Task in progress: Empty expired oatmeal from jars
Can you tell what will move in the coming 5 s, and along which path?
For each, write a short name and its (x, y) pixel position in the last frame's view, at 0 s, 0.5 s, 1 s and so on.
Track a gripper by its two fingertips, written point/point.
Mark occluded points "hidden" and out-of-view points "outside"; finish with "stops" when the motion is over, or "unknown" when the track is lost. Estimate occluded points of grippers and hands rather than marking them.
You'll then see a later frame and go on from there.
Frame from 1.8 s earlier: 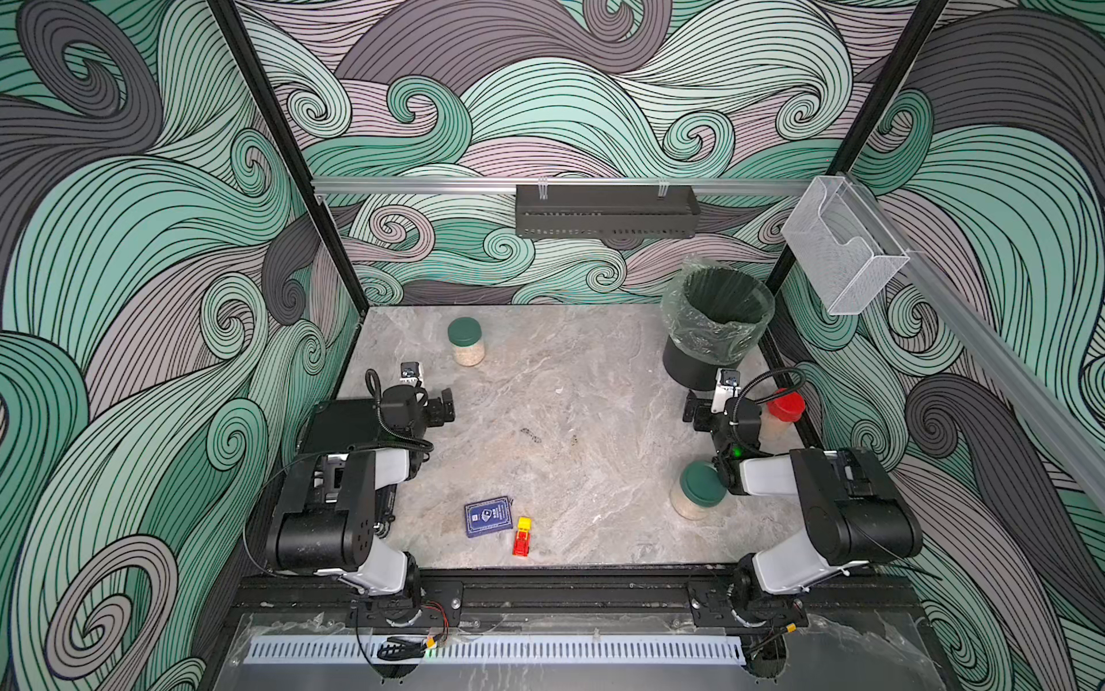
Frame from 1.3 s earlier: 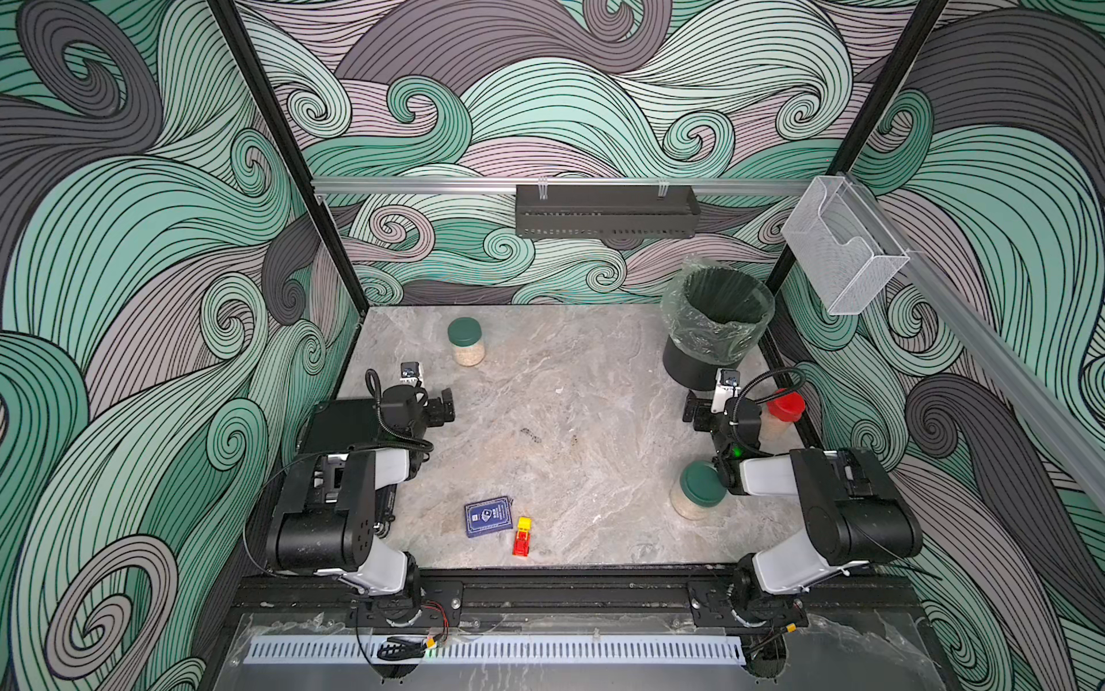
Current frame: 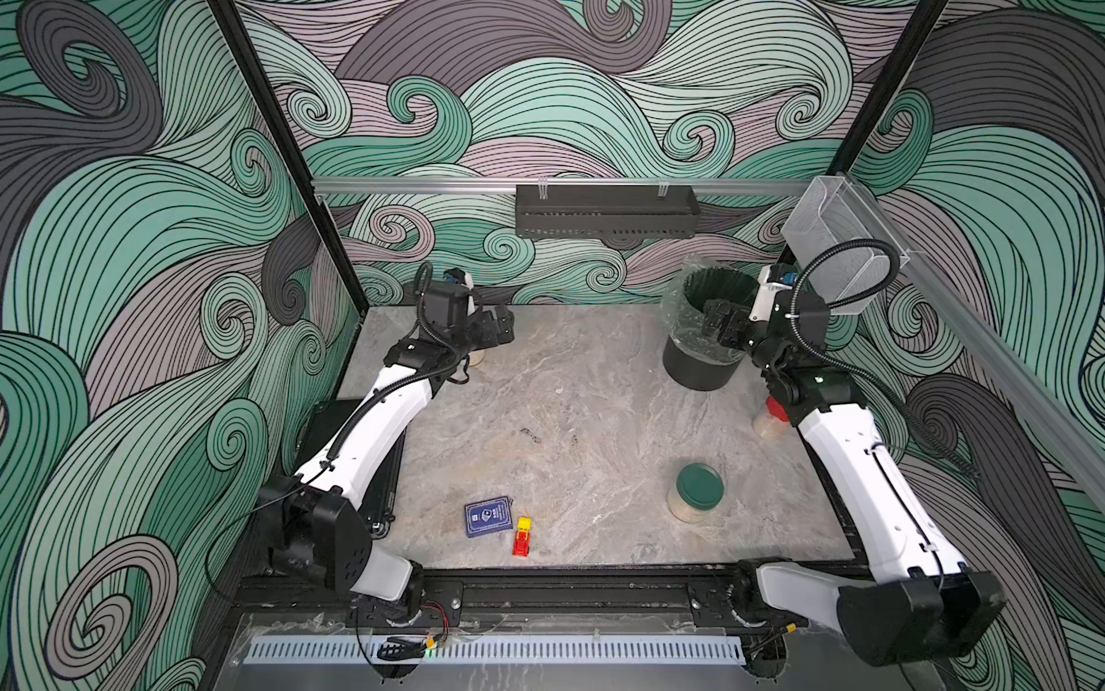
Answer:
black bin with plastic liner: (713, 325) (713, 325) (713, 325) (713, 325) (709, 325) (689, 327) (659, 332) (619, 340) (604, 342) stops
robot's left gripper: (469, 326)/(511, 317) (518, 318)/(558, 314) (530, 325)/(568, 321) (531, 327)/(569, 323) (531, 329)/(569, 325) (530, 334)/(568, 329) (525, 336)/(564, 332) (516, 351)/(556, 347) (511, 365)/(550, 361) (517, 393)/(557, 390) (526, 441)/(566, 440)
robot's right gripper: (708, 303)/(755, 315) (734, 286)/(779, 301) (742, 295)/(786, 305) (738, 308)/(774, 316) (735, 308)/(765, 316) (715, 315)/(742, 321) (685, 325)/(711, 328) (642, 333)/(668, 333) (629, 315)/(666, 316) (672, 368)/(722, 368) (694, 478)/(747, 480)

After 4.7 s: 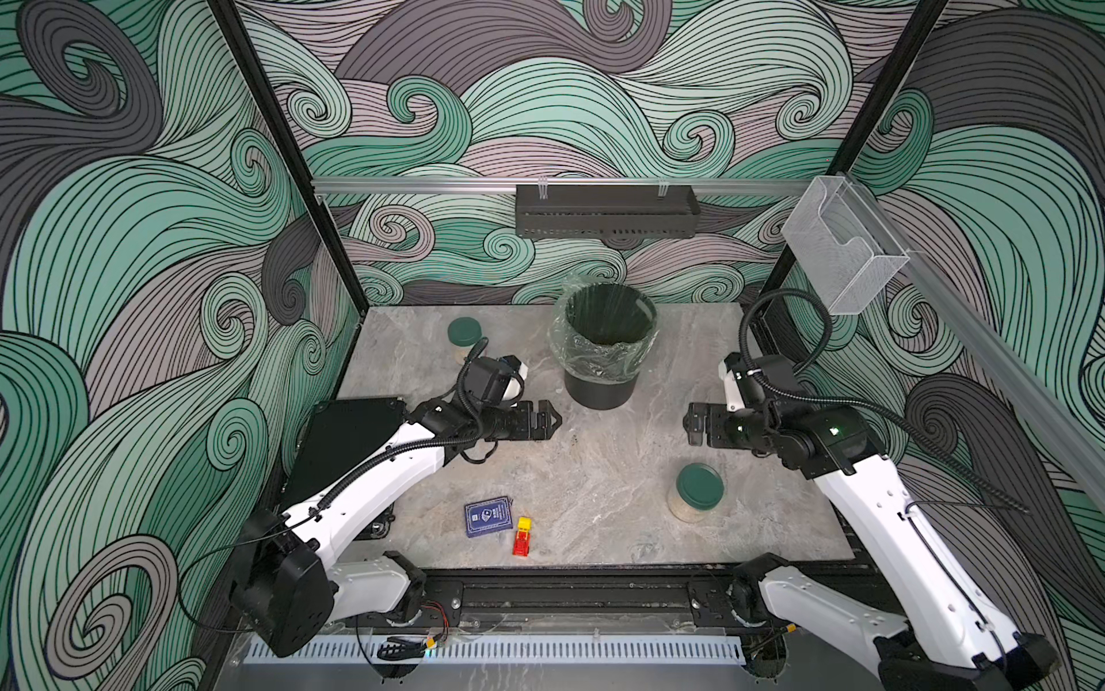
large clear oatmeal jar: (696, 494) (696, 494) (696, 494) (680, 493) (668, 492) (666, 492) (646, 484) (623, 479) (608, 472) (598, 468) (592, 468)
large green jar lid: (699, 485) (699, 485) (699, 487) (685, 486) (673, 485) (672, 485) (658, 477) (641, 468) (626, 457) (614, 453) (609, 453)
robot's left gripper: (520, 424)/(560, 422) (528, 441)/(568, 440) (532, 442)/(571, 441) (532, 442)/(571, 441) (532, 442)/(571, 441) (529, 439)/(569, 439) (545, 454)/(582, 475) (563, 463)/(589, 504) (571, 457)/(594, 504) (574, 452)/(598, 500) (576, 444)/(600, 492)
robot's right gripper: (685, 423)/(737, 426) (692, 489)/(746, 493) (674, 483)/(725, 487) (654, 489)/(701, 487) (645, 489)/(692, 481) (648, 492)/(688, 483) (628, 484)/(664, 472) (608, 477)/(638, 464) (598, 465)/(626, 452) (583, 462)/(610, 451) (578, 462)/(604, 452)

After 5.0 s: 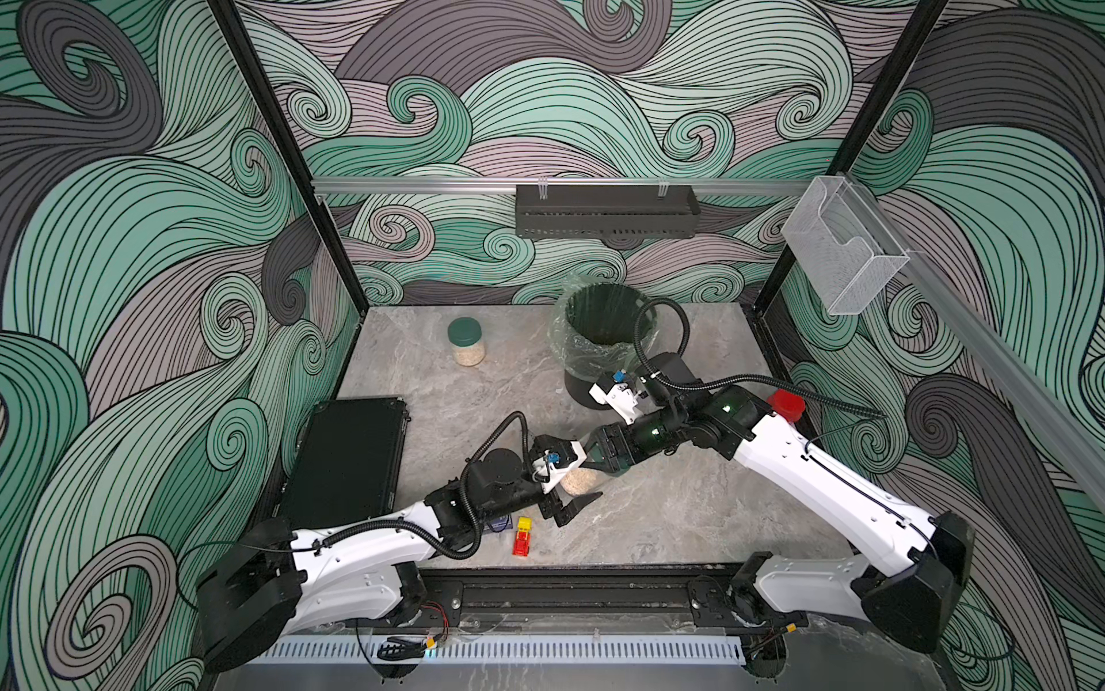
robot's right gripper: (578, 462)/(604, 452) (576, 465)/(601, 455) (588, 464)/(619, 454) (592, 463)/(619, 457) (593, 468)/(615, 451) (597, 472)/(614, 439) (610, 459)/(641, 452) (592, 455)/(623, 453) (590, 457)/(616, 455) (593, 461)/(615, 445) (600, 470)/(607, 433)

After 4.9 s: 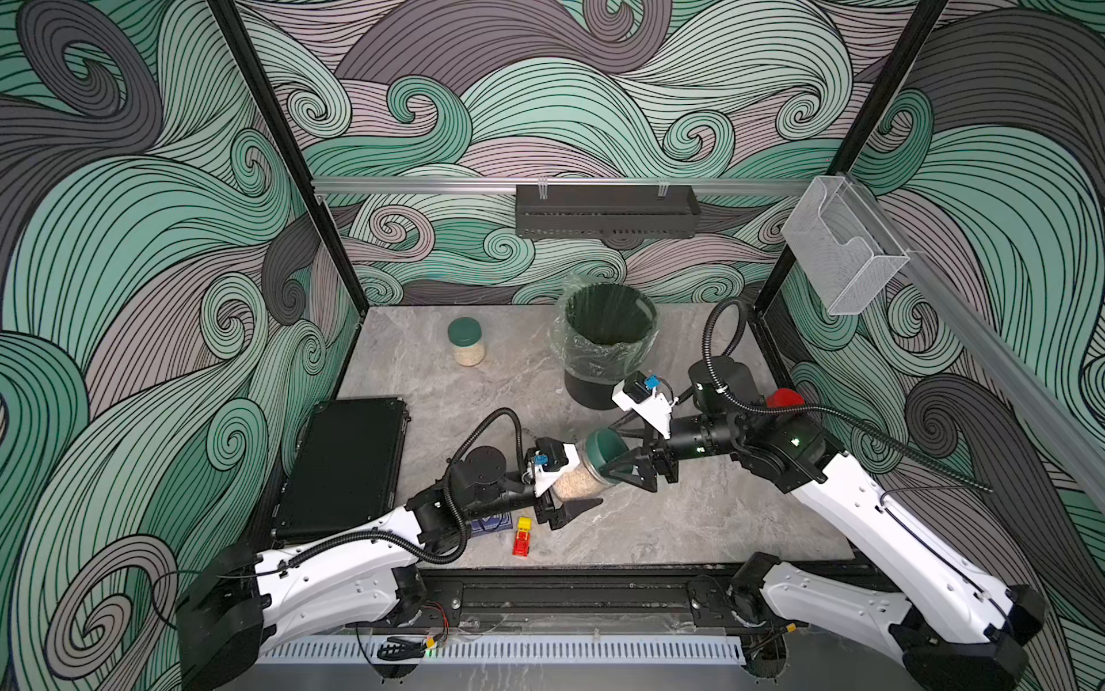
large clear oatmeal jar: (584, 470) (579, 468) (574, 466) (568, 465) (558, 468) (550, 472) (548, 473) (550, 473) (556, 470) (564, 466) (570, 463)
large green jar lid: (608, 456) (622, 453) (636, 449) (636, 456) (616, 471) (600, 486) stops
robot's left gripper: (584, 452)/(601, 500) (584, 452)/(600, 500) (574, 445)/(593, 494) (566, 446)/(586, 494) (557, 450)/(577, 497) (546, 454)/(567, 501) (546, 455)/(567, 503) (546, 456)/(567, 504) (552, 455)/(574, 500) (558, 449)/(581, 493) (567, 448)/(590, 490)
robot's right gripper: (600, 471)/(608, 434) (607, 461)/(616, 420) (629, 428)/(657, 402) (623, 474)/(652, 452) (604, 484)/(621, 450) (595, 502)/(604, 465) (590, 509)/(598, 464) (589, 487)/(609, 443) (617, 419)/(659, 395) (621, 361)/(663, 361) (635, 320)/(675, 328)

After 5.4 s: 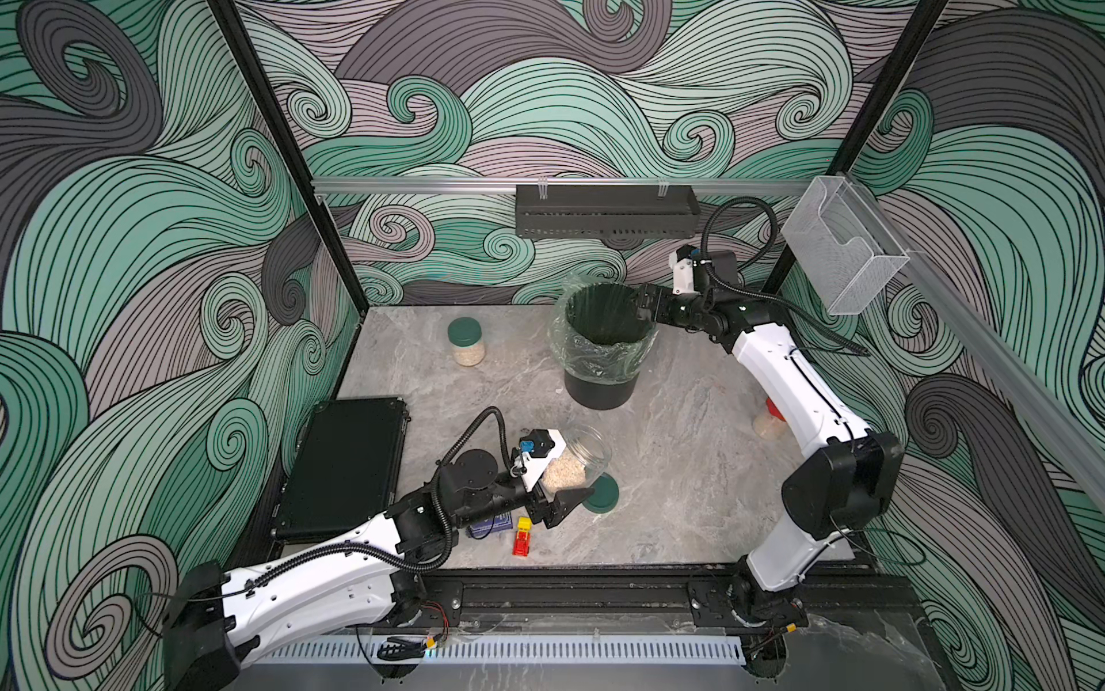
black bin with plastic liner: (604, 342) (604, 342) (603, 342) (591, 348) (580, 354) stops
robot's left gripper: (568, 447)/(592, 489) (568, 446)/(592, 488) (567, 445)/(591, 486) (563, 442)/(587, 484) (559, 441)/(584, 484) (558, 442)/(583, 485) (562, 438)/(587, 480) (574, 423)/(599, 470) stops
robot's right gripper: (630, 300)/(667, 308) (619, 292)/(655, 298) (613, 302)/(640, 304) (604, 317)/(628, 318) (594, 331)/(618, 329) (592, 335)/(620, 333) (635, 332)/(669, 328) (610, 408)/(625, 396) (590, 431)/(605, 413) (573, 450)/(589, 431) (569, 451)/(583, 433)

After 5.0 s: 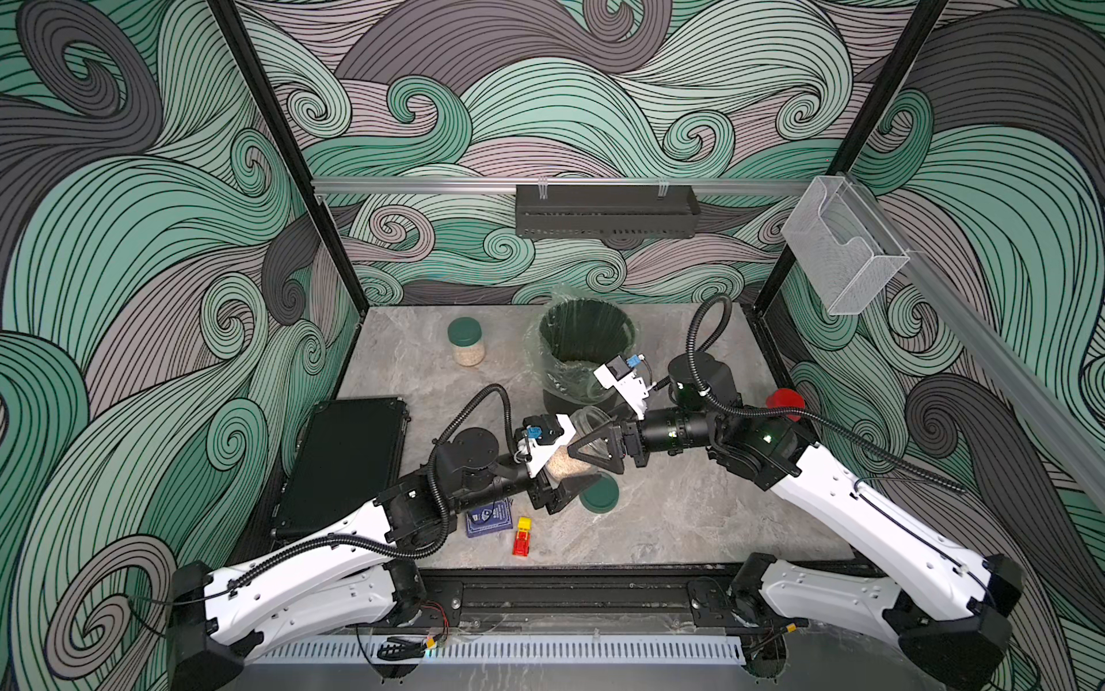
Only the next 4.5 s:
large clear oatmeal jar: (578, 444) (583, 432) (587, 415) (590, 397) (587, 394) (583, 394) stops
robot's left gripper: (575, 429)/(599, 475) (574, 404)/(606, 459) (571, 396)/(605, 450) (570, 378)/(608, 431) (576, 374)/(612, 426) (576, 371)/(610, 421) stops
robot's right gripper: (569, 451)/(583, 433) (568, 439)/(586, 429) (585, 401)/(604, 401) (590, 379)/(606, 385) (589, 377)/(603, 384) (582, 380)/(596, 385) (579, 382)/(593, 387) (575, 381)/(587, 386) (574, 379)/(585, 386) (592, 369)/(602, 375)

